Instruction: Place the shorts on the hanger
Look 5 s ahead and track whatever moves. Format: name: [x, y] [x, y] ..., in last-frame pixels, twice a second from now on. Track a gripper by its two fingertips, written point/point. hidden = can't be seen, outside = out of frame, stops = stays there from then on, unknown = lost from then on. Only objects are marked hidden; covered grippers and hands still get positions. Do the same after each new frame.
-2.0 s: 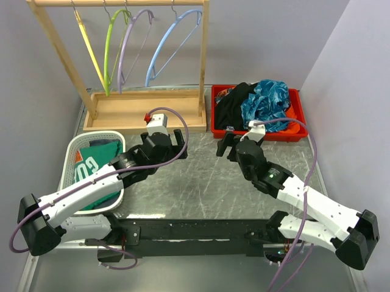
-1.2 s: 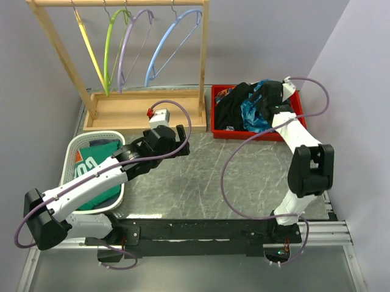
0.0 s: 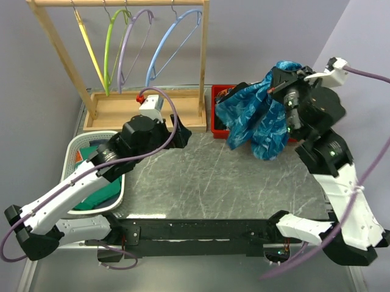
blue patterned shorts: [258, 113] [216, 147] [198, 165] [197, 167] [196, 168] [196, 168] [196, 167] [196, 166] [196, 166] [194, 166] [192, 165]
robot's left gripper: [169, 132]/[190, 133] [174, 135]/[192, 140] [184, 156]/[198, 157] [195, 130]/[211, 129] [191, 134]/[205, 133] [196, 136]/[208, 135] [193, 145]/[193, 145] [179, 149]/[179, 149] [176, 146]/[176, 146] [176, 141]/[176, 141] [170, 132]/[170, 132]
robot's right gripper: [275, 68]/[275, 68] [217, 84]/[225, 87] [215, 149]/[229, 151] [217, 156]/[227, 158] [228, 160]/[233, 162] [225, 161]/[230, 163] [224, 161]/[231, 162] [217, 161]/[228, 162] [218, 168]/[229, 169] [221, 173]/[234, 174] [240, 157]/[240, 157]

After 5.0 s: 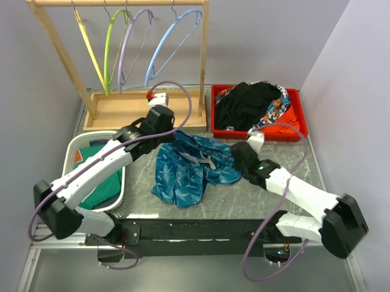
blue patterned shorts: [191, 167] [200, 142] [216, 121] [204, 161] [202, 170] stops
robot's left gripper: [170, 132]/[170, 132] [161, 107]/[161, 107] [152, 92]/[152, 92] [165, 154]/[166, 153] [149, 107]/[166, 106] [147, 49]/[166, 49] [156, 54]/[167, 55] [158, 55]/[166, 56] [161, 58]/[169, 59] [162, 68]/[170, 69] [168, 68]/[170, 68]
robot's right gripper: [239, 161]/[239, 161] [258, 96]/[258, 96] [274, 83]/[274, 83] [235, 158]/[235, 158] [231, 152]/[231, 152] [228, 151]/[228, 151] [228, 154]/[228, 154] [226, 155]/[226, 155] stops

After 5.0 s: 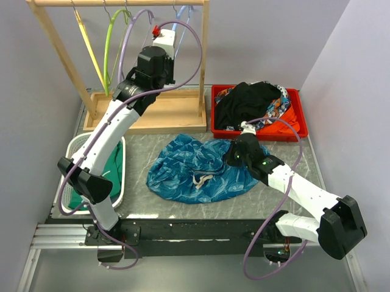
blue patterned shorts: [204, 170] [204, 170] [203, 170] [205, 168] [211, 167] [213, 166] [215, 166] [218, 165] [220, 162] [221, 158] [222, 154]
light blue hanger: [175, 41] [167, 42] [159, 70] [168, 120] [185, 152] [191, 156] [197, 158] [204, 156] [209, 155] [210, 152] [211, 150]
robot's left gripper: [168, 68]/[170, 68] [161, 66]/[163, 66] [150, 97]/[152, 98] [142, 155]/[144, 156] [154, 180]/[155, 181] [161, 182]/[163, 183] [167, 180]/[169, 181] [174, 179]/[176, 181] [188, 180]/[190, 182] [193, 184]/[195, 186] [194, 181]/[196, 182]
robot's right gripper: [225, 157]/[225, 157] [225, 157]/[225, 157] [225, 156]/[225, 156] [237, 151]/[237, 151] [244, 145]/[244, 145] [244, 145]/[244, 145] [244, 144]/[244, 144] [240, 139]/[240, 139] [233, 134]/[233, 134] [228, 134]/[235, 134] [249, 120]/[259, 126]

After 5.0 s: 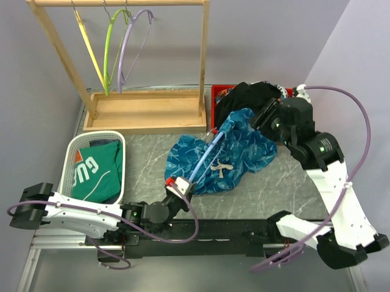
blue patterned shorts: [222, 153] [222, 157] [220, 160] [219, 159] [223, 157] [227, 156] [231, 154] [235, 150] [237, 151] stops
light blue hanger: [211, 150] [221, 157] [234, 160] [236, 162] [241, 167] [250, 168] [255, 165] [259, 162] [262, 164] stops
robot's left gripper: [194, 181]/[196, 183] [200, 183]/[202, 184] [205, 184]/[207, 185] [205, 184]/[210, 189] [199, 176]/[219, 188] [200, 174]/[212, 177] [210, 171]/[224, 178] [222, 158]/[235, 165] [230, 155]/[243, 163] [228, 162]/[240, 171] [232, 158]/[240, 164]
robot's right gripper: [249, 119]/[260, 126] [239, 128]/[250, 138] [238, 143]/[248, 152] [242, 146]/[244, 147] [245, 148]/[247, 150] [251, 146]/[253, 146] [250, 143]/[252, 144] [254, 138]/[256, 139] stops

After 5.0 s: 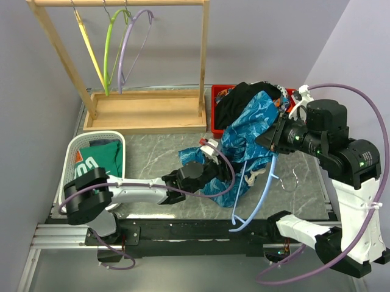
blue patterned shorts: [238, 151] [238, 149] [235, 150] [231, 148] [231, 152] [231, 158] [233, 159] [232, 164] [230, 167] stops
light blue hanger: [263, 164] [263, 162] [255, 153] [247, 141] [249, 141] [247, 148] [242, 145] [240, 146] stops
robot's left gripper: [232, 158]/[240, 164] [234, 164]/[238, 167] [222, 176]/[222, 176] [211, 188]/[211, 188] [206, 192]/[206, 192] [210, 192]/[210, 192] [212, 172]/[218, 174] [206, 162]/[224, 171] [190, 173]/[210, 184] [190, 196]/[208, 206] [202, 189]/[214, 196]
robot's right gripper: [256, 139]/[258, 140] [258, 138]/[261, 139] [254, 130]/[256, 131] [251, 114]/[253, 116] [259, 115]/[261, 117] [261, 119]/[263, 121] [248, 125]/[250, 127] [245, 127]/[247, 129] [241, 133]/[243, 135] stops

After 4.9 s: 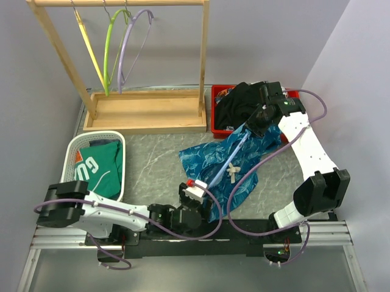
blue patterned shorts: [229, 167] [229, 167] [229, 167] [229, 167] [229, 163] [221, 151] [184, 144] [161, 142] [159, 142] [166, 123] [170, 96]
light blue hanger: [238, 148] [240, 148] [241, 148] [240, 148] [229, 141] [211, 124] [177, 105] [158, 94] [162, 88] [166, 72] [165, 43]
robot's left gripper: [197, 190]/[212, 199] [210, 185]/[217, 189] [212, 178]/[219, 182] [218, 177]/[220, 179] [209, 174]/[211, 176] [194, 162]/[197, 164] [156, 144]/[159, 146] [133, 130]/[137, 132] [158, 114]/[162, 115] [161, 91]/[165, 91] [161, 63]/[165, 63]
robot's right gripper: [242, 133]/[244, 135] [243, 134]/[245, 136] [243, 135]/[245, 137] [241, 135]/[242, 137] [237, 122]/[250, 134] [251, 105]/[266, 117] [244, 90]/[257, 102] [217, 101]/[231, 111] [212, 112]/[227, 120] [214, 113]/[229, 121] [215, 114]/[230, 121]

